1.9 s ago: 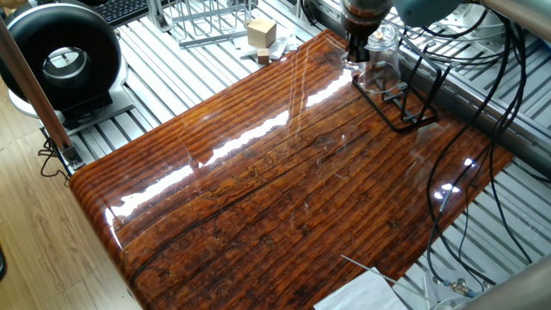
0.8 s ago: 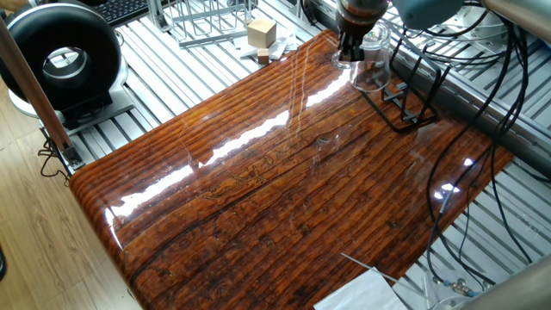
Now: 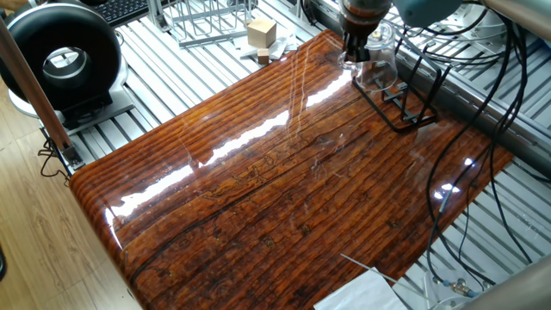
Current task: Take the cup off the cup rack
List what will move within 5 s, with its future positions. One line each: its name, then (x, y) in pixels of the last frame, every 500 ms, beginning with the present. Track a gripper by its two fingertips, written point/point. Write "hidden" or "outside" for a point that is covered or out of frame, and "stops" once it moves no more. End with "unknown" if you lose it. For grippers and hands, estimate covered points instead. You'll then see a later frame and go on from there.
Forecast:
clear glass mug: (373, 57) (377, 53) (381, 49) (381, 43) (364, 46) (345, 57) (320, 77) (295, 95) (277, 110) (250, 127) (240, 132)
gripper: (349, 60)/(347, 51) (354, 56)/(352, 47) (355, 53)/(352, 44) (354, 49)/(352, 39) (342, 47)/(340, 37) (314, 58)/(314, 49) (290, 74)/(292, 65) (269, 86)/(272, 79) (248, 99)/(253, 93) (228, 109)/(233, 104) (217, 113)/(223, 108)

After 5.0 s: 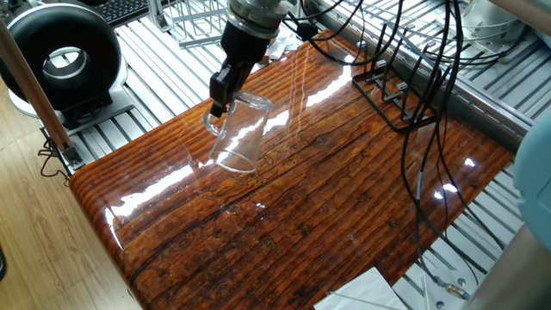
clear glass mug: (240, 132) (248, 135) (252, 140) (257, 142) (262, 141) (261, 141) (256, 142) (251, 144) (248, 145) (247, 149) (246, 154)
gripper: (217, 113)/(223, 108) (225, 117)/(230, 112) (226, 123)/(230, 118) (235, 126)/(239, 121) (240, 127)/(244, 121) (238, 127)/(241, 121) (231, 129)/(235, 124) (228, 130)/(231, 124) (224, 129)/(227, 124) (225, 133)/(228, 128) (224, 140)/(228, 134)

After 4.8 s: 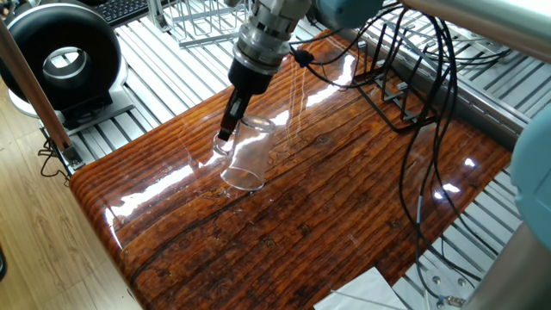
clear glass mug: (246, 152) (246, 156) (245, 158) (243, 159) (245, 159) (251, 157) (261, 153) (265, 148) (259, 146) stops
gripper: (224, 137)/(228, 131) (225, 142)/(228, 136) (225, 142)/(229, 135) (225, 143)/(230, 134) (226, 143)/(230, 129) (234, 142)/(236, 124) (244, 143)/(244, 120) (252, 142)/(250, 117) (260, 132)/(258, 106) (260, 129)/(259, 102) (256, 137)/(257, 109)

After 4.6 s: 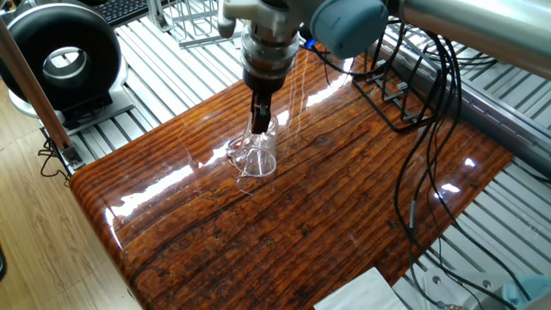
gripper: (259, 131)/(258, 103) (255, 139)/(257, 111) (251, 146)/(253, 118) (252, 150)/(255, 121) (261, 148)/(263, 119) (264, 147)/(265, 117) (260, 149)/(262, 119) (257, 149)/(260, 120) (260, 144)/(262, 115) (266, 137)/(267, 109) (266, 132)/(266, 104)

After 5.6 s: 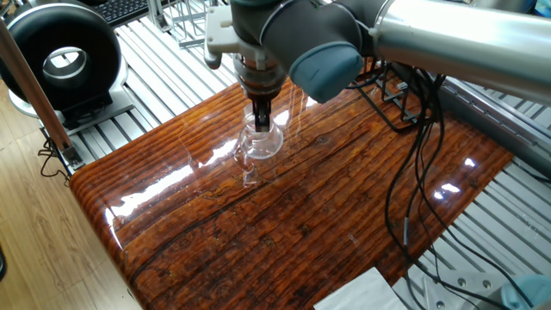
clear glass mug: (260, 134) (259, 133) (258, 129) (259, 126) (259, 122) (258, 119) (258, 115) stops
gripper: (264, 126)/(264, 98) (264, 122)/(263, 96) (263, 117)/(262, 93) (263, 111)/(262, 87) (264, 105)/(262, 81) (263, 100)/(260, 75) (263, 93)/(260, 68) (263, 90)/(260, 64) (264, 88)/(260, 59) (265, 84)/(259, 54) (256, 87)/(253, 57)

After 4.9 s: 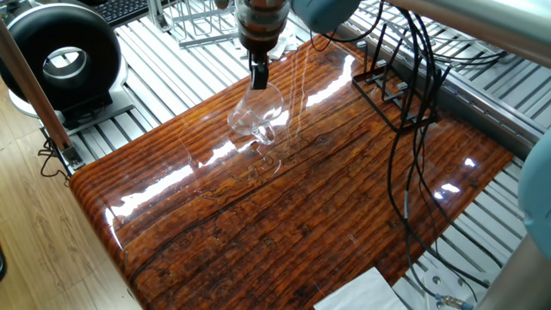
gripper: (258, 87)/(254, 56) (250, 88)/(248, 57) (247, 86)/(245, 55) (257, 83)/(254, 49) (259, 80)/(257, 45) (260, 81)/(257, 46) (258, 84)/(257, 49) (256, 86)/(255, 51) (256, 86)/(255, 52) (254, 87)/(254, 53) (251, 88)/(251, 54)

